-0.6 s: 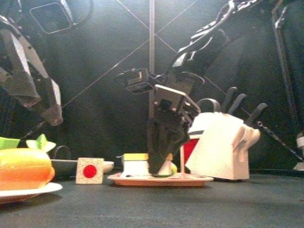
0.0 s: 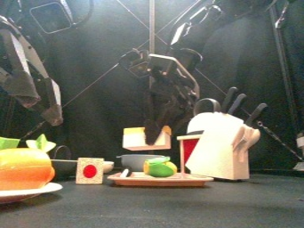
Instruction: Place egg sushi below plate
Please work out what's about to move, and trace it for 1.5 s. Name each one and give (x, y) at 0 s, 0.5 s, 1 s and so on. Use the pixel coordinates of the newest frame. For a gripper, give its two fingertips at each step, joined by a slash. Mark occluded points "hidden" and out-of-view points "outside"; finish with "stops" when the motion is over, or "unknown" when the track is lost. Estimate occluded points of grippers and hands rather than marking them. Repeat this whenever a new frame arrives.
yellow and white egg sushi: (147, 139) (178, 110) (190, 123) (206, 160)
left gripper: (31, 106)/(57, 125) (15, 83)/(46, 109) (18, 81)/(46, 105) (18, 84)/(45, 107)
right gripper: (150, 145)/(155, 143) (177, 112)/(188, 112) (178, 127)/(210, 127) (184, 168)/(231, 170)

